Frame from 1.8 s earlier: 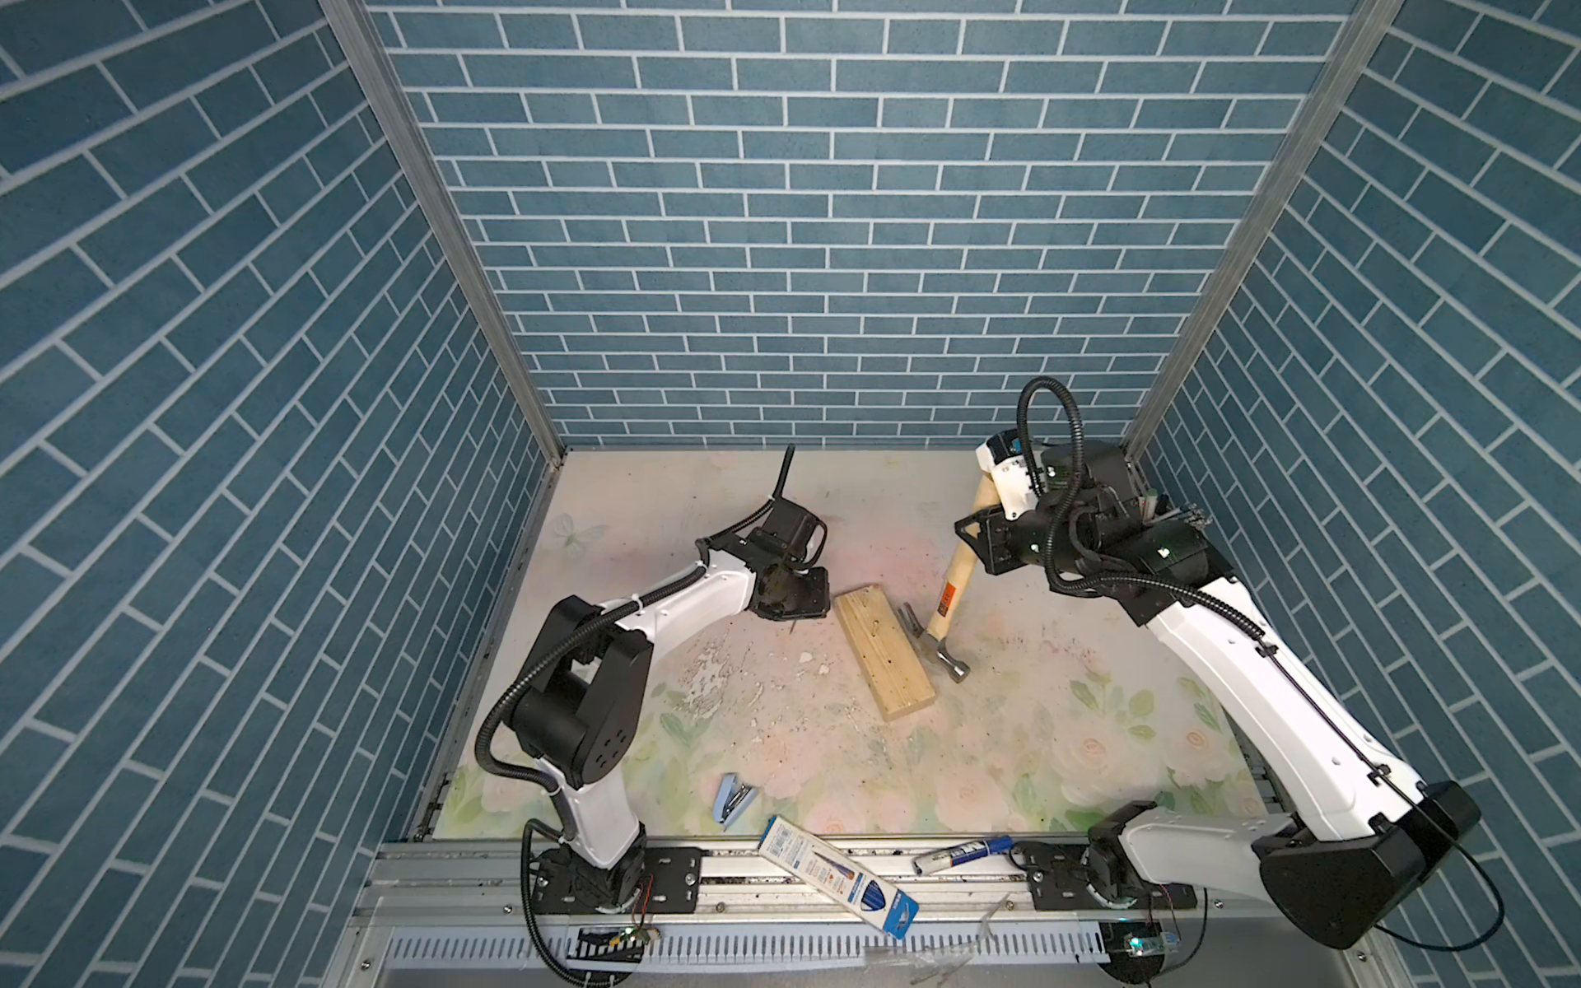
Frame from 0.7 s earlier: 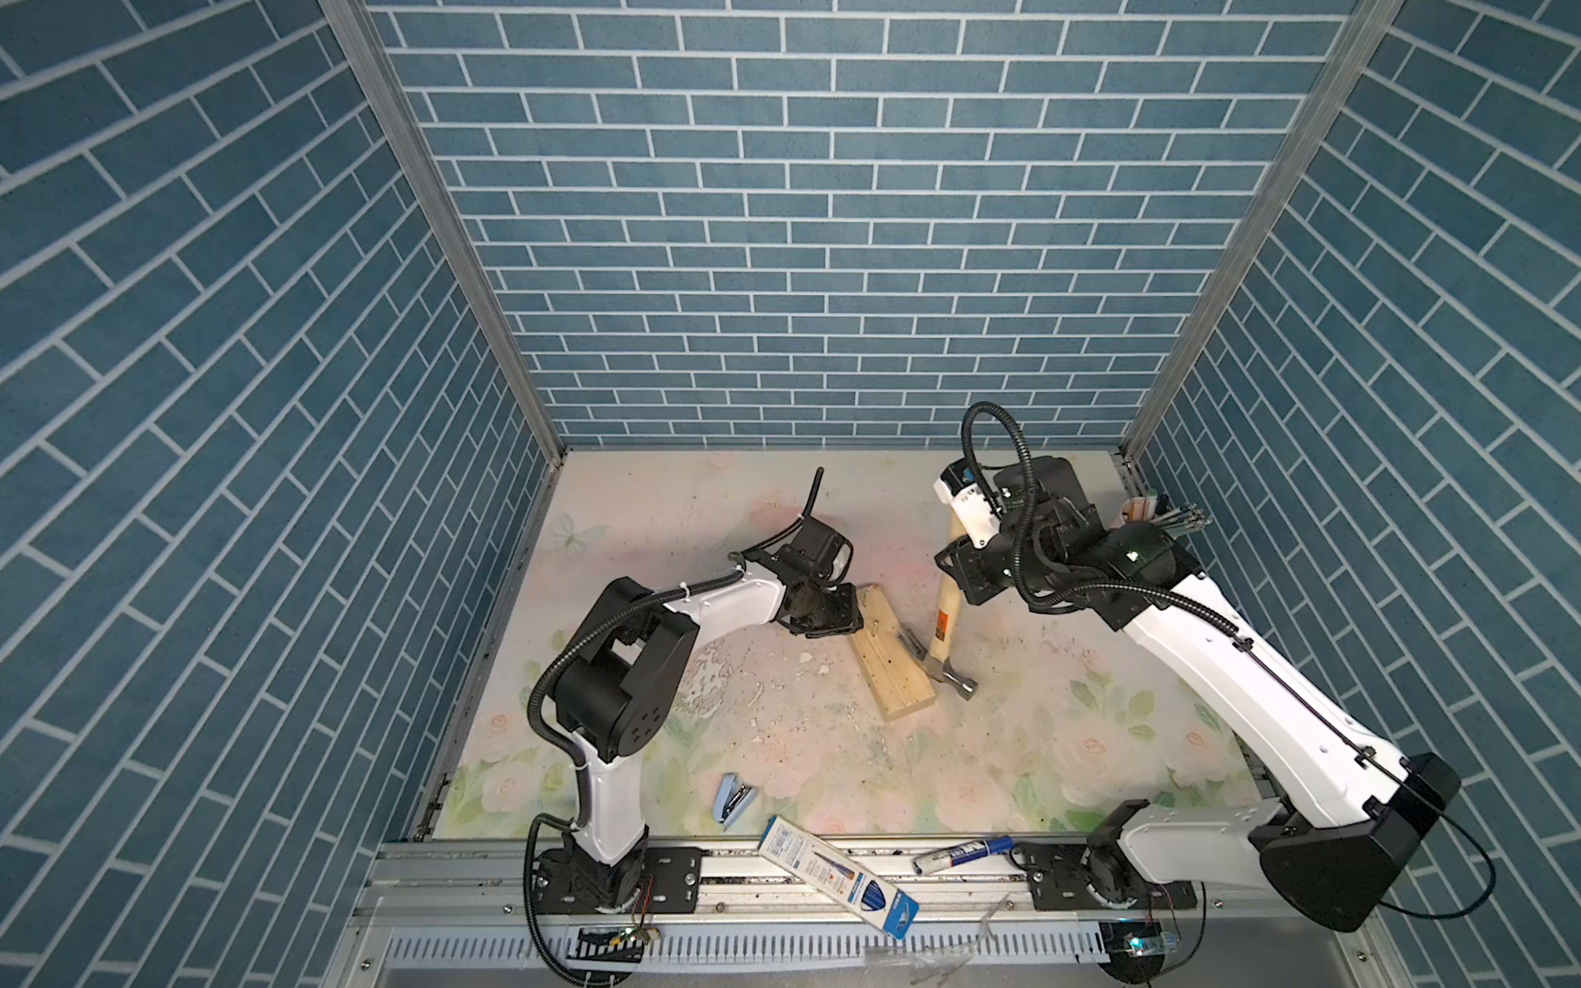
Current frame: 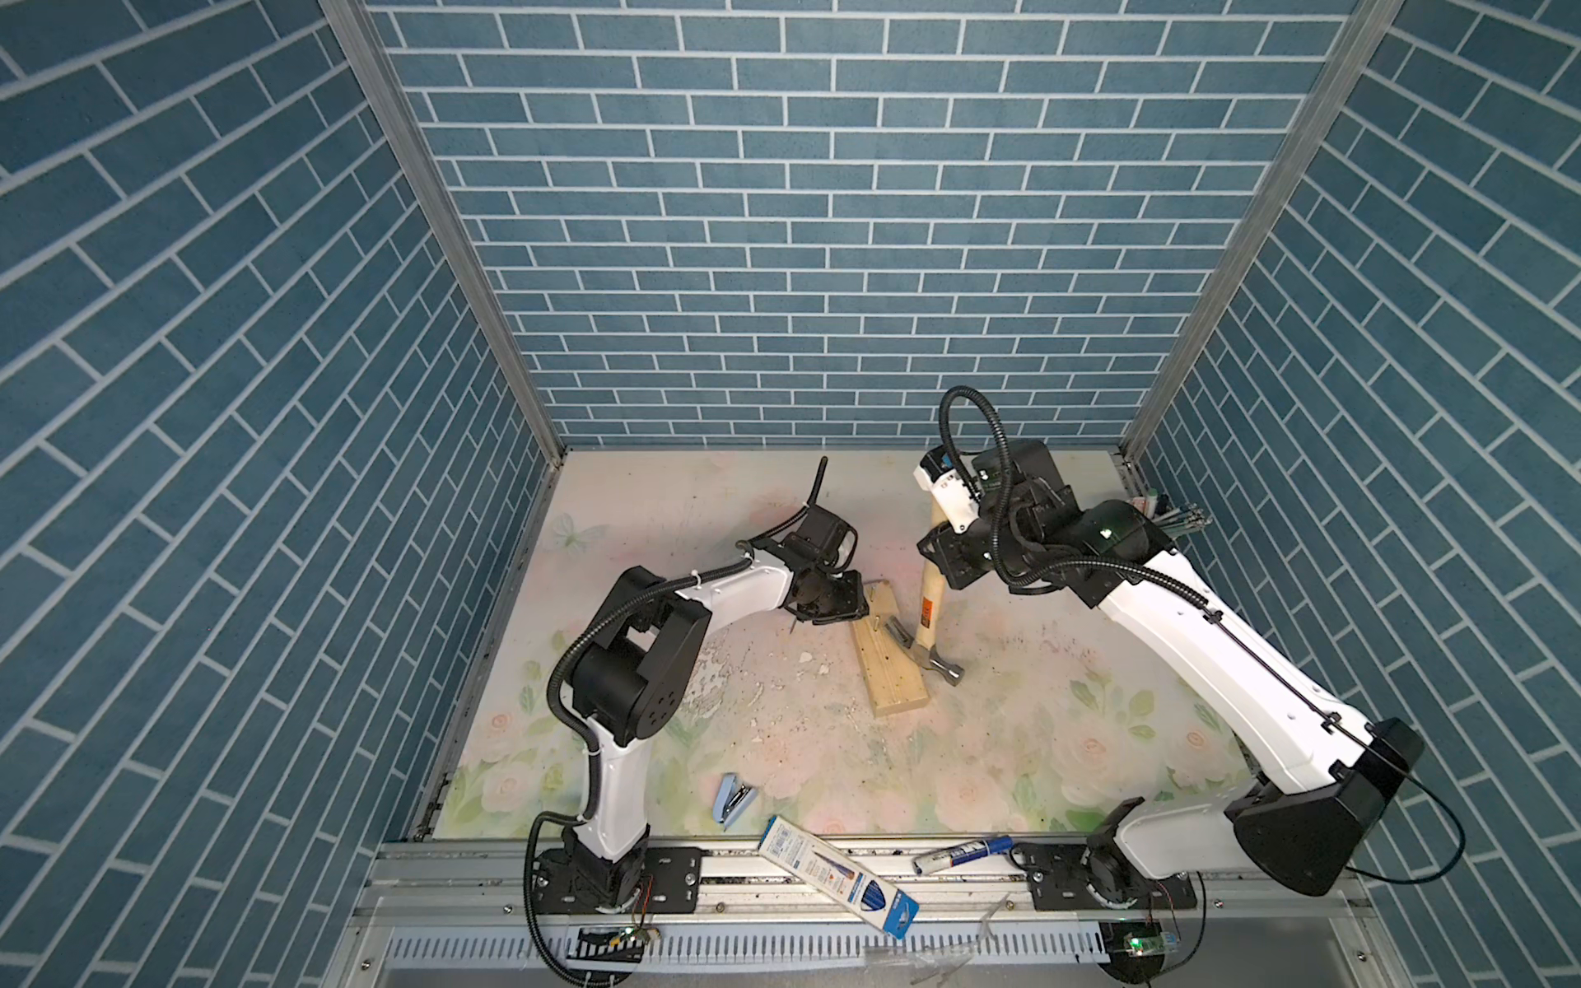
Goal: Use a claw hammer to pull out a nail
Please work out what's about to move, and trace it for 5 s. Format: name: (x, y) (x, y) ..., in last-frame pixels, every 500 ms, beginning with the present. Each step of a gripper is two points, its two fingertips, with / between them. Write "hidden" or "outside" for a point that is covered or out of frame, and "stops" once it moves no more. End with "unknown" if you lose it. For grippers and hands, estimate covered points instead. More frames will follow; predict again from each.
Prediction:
robot's right gripper: (921, 548)/(933, 540) (909, 543)/(921, 535) (899, 534)/(911, 527) (893, 529)/(905, 522) (894, 530)/(906, 523) (905, 536)/(917, 528) (923, 538)/(934, 530) (926, 549)/(936, 540) (932, 556)/(942, 547) (939, 561)/(949, 552) (947, 564)/(958, 555)

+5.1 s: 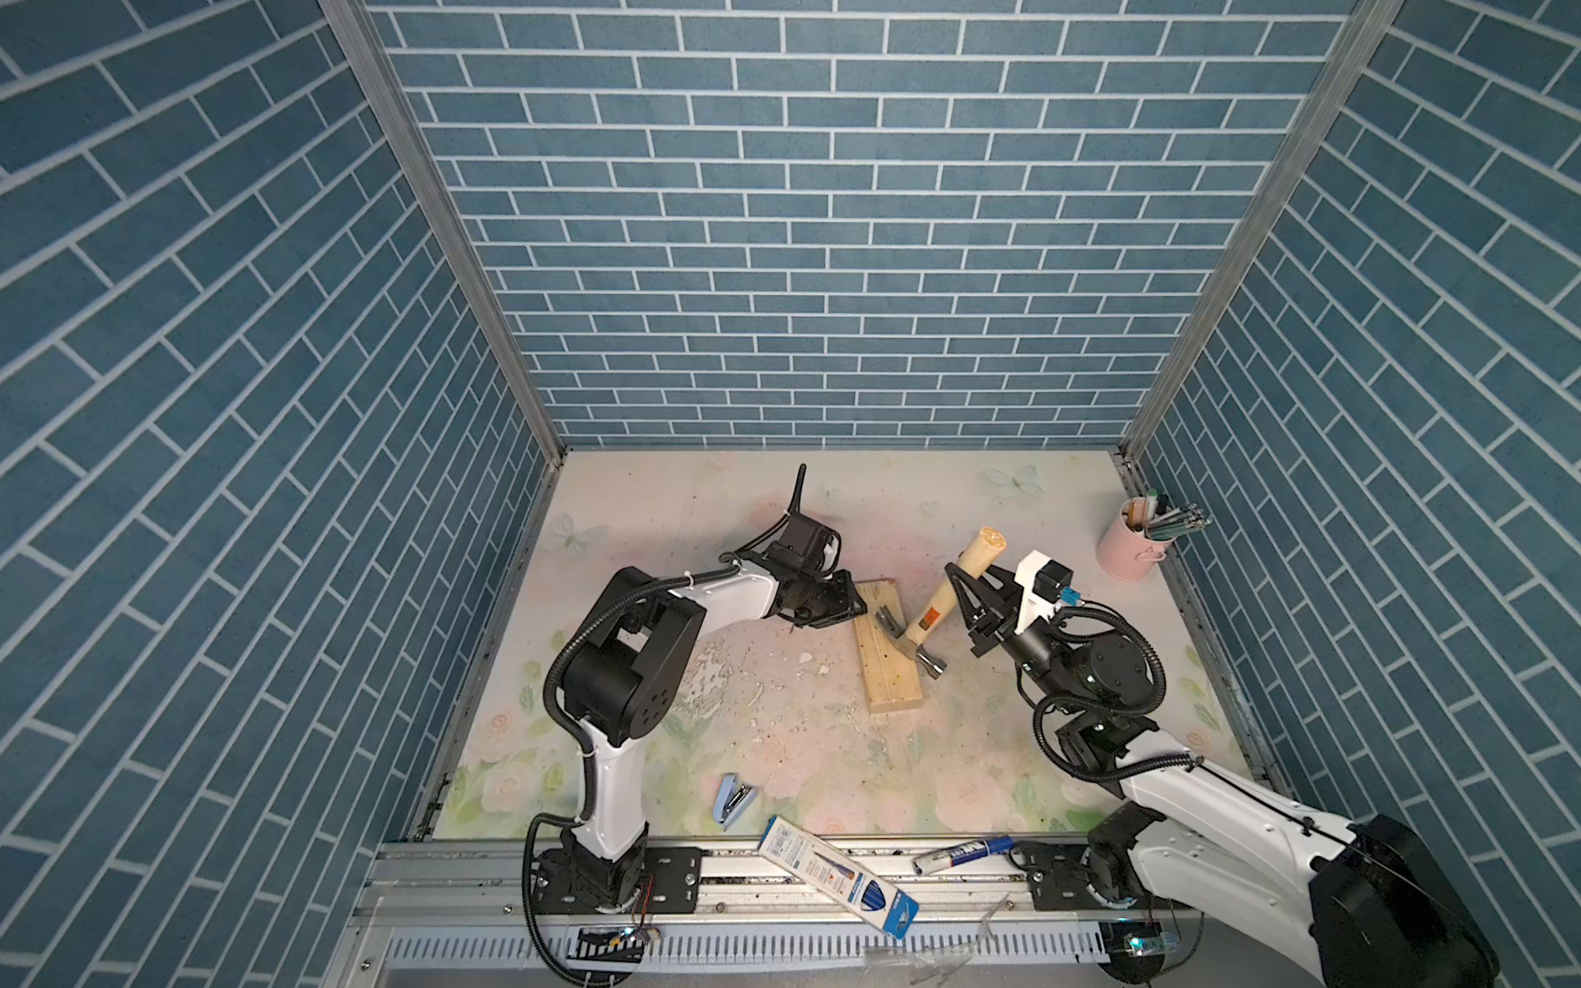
claw hammer with wooden handle: (941, 603) (941, 599) (938, 596) (935, 594) (933, 590) (931, 585) (931, 576) (931, 566) (931, 556) (920, 555) (914, 553)
robot's left gripper: (852, 616)/(865, 612) (852, 616)/(866, 612) (852, 616)/(866, 612) (852, 616)/(866, 611) (852, 616)/(866, 612) (852, 616)/(866, 611) (853, 615)/(866, 611) (829, 619)/(848, 616) (806, 618)/(829, 620) (824, 617)/(849, 626) (827, 615)/(851, 626)
robot's right gripper: (952, 564)/(962, 556) (952, 559)/(963, 552) (945, 551)/(956, 543) (940, 547)/(951, 540) (936, 544)/(946, 535) (933, 536)/(944, 528) (937, 517)/(948, 508) (946, 492)/(958, 485) (930, 480)/(941, 476) stops

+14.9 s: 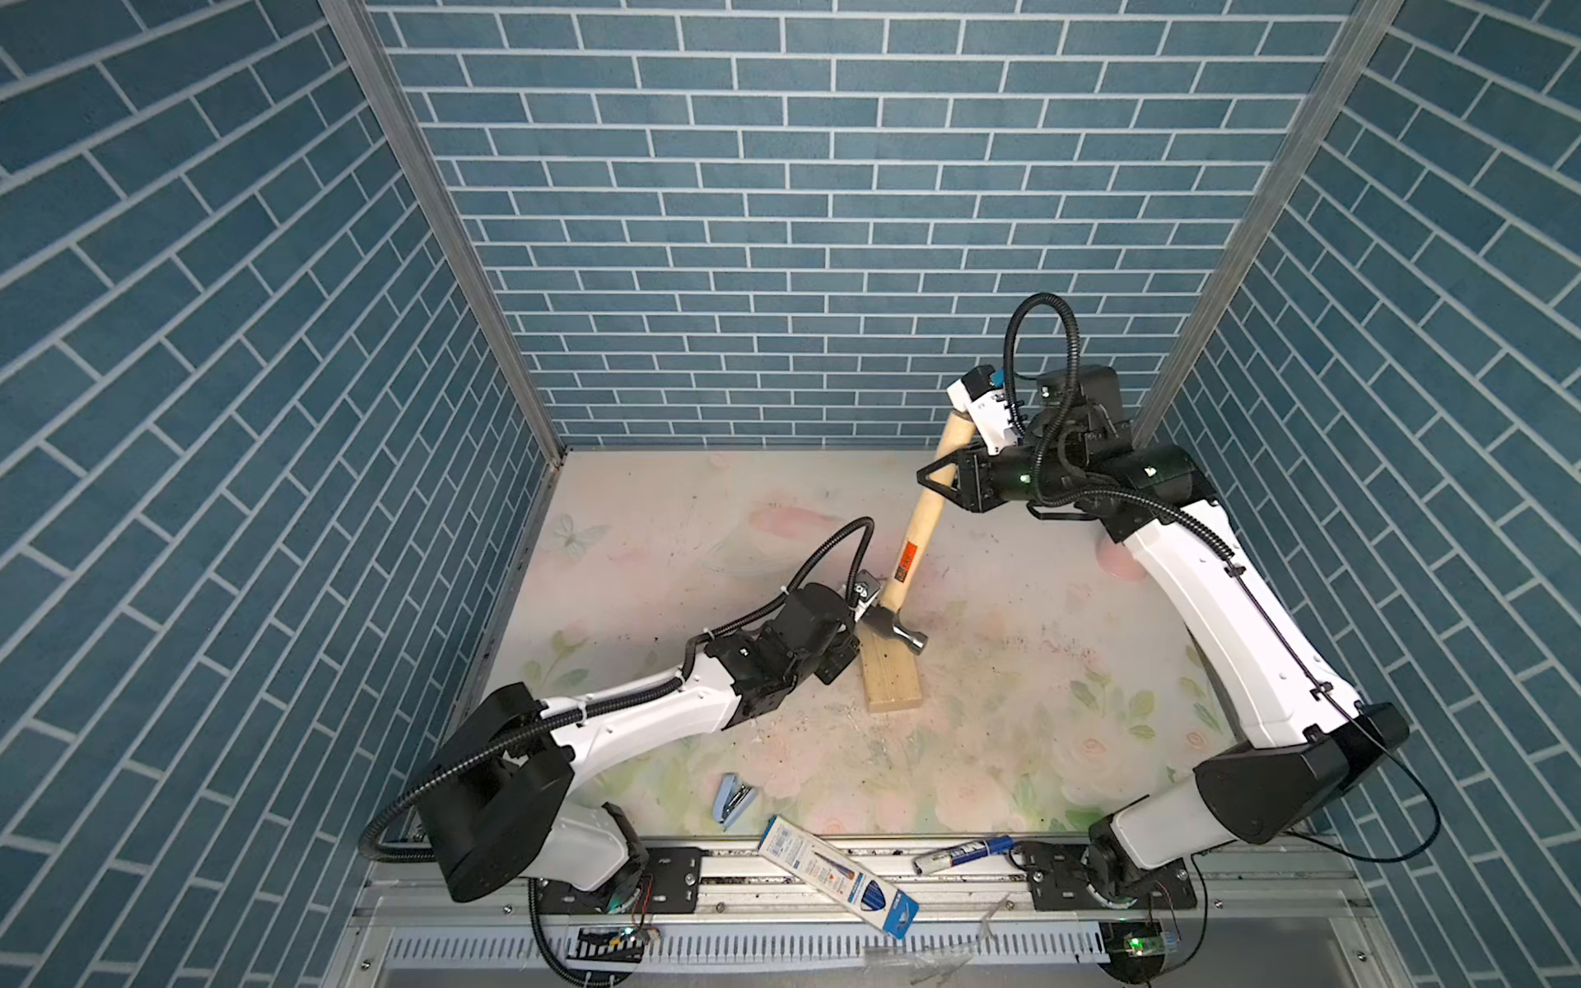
claw hammer with wooden handle: (914, 543) (917, 543) (917, 548) (919, 551) (923, 550) (917, 544) (922, 548) (919, 548) (916, 553) (921, 578) (924, 583)
thin metal nail: (865, 613) (867, 613) (867, 615) (872, 620) (879, 624) (868, 616) (877, 623) (871, 618) (859, 615) (820, 617) (790, 627)
robot's left gripper: (842, 617)/(847, 622) (843, 617)/(844, 619) (845, 619)/(846, 621) (851, 626)/(851, 627) (860, 633)/(861, 634) (846, 620)/(847, 621) (865, 630)/(868, 634) (847, 603)/(849, 604) (844, 601)/(844, 601) (813, 587)/(814, 587) (785, 608)/(786, 609)
robot's right gripper: (922, 475)/(931, 472) (924, 475)/(934, 472) (923, 479)/(933, 476) (921, 479)/(931, 476) (921, 477)/(930, 474) (919, 475)/(928, 472) (917, 474)/(926, 471) (917, 475)/(926, 472) (916, 482)/(925, 479) (926, 513)/(936, 510) (917, 531)/(929, 524)

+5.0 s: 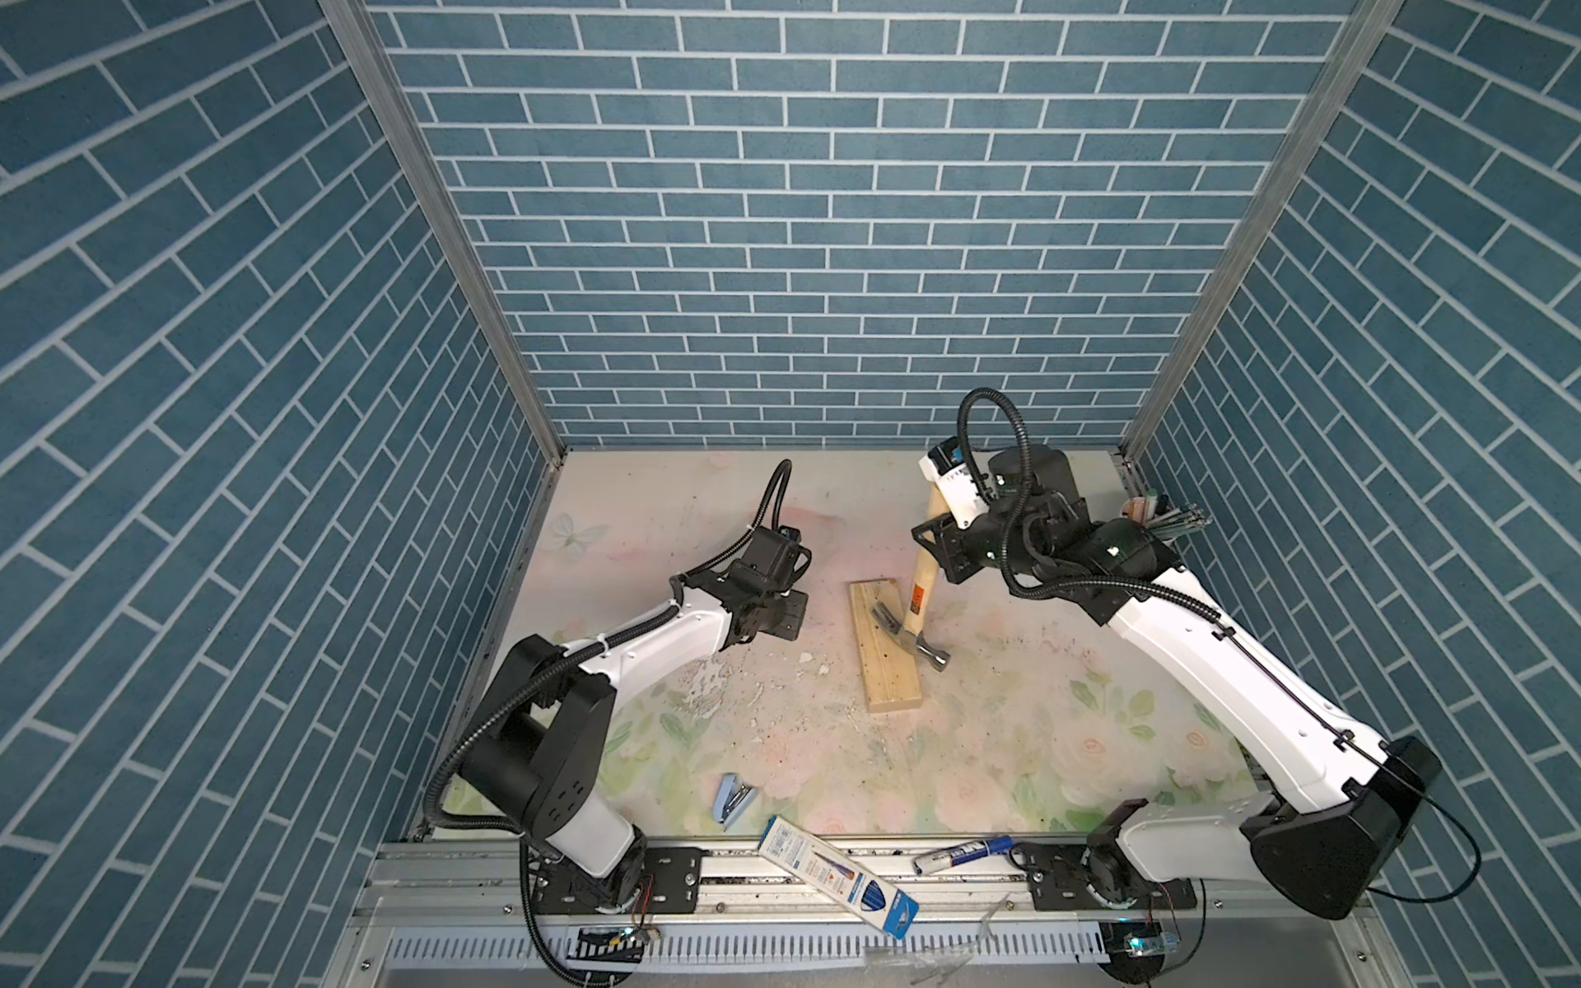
claw hammer with wooden handle: (924, 583) (934, 576) (932, 570) (930, 570) (924, 574) (917, 570) (913, 561) stops
robot's left gripper: (785, 608)/(786, 609) (777, 620)/(778, 621) (776, 629)/(781, 630) (772, 629)/(785, 632) (775, 606)/(794, 610) (812, 588)/(834, 590) (829, 591)/(851, 590) (840, 592)/(862, 590) stops
robot's right gripper: (917, 531)/(929, 524) (923, 525)/(936, 517) (920, 517)/(932, 509) (916, 520)/(929, 512) (913, 523)/(925, 515) (900, 522)/(911, 514) (896, 504)/(908, 496) (892, 504)/(904, 497) (885, 499)/(897, 492) (882, 492)/(894, 485) (898, 501)/(910, 495)

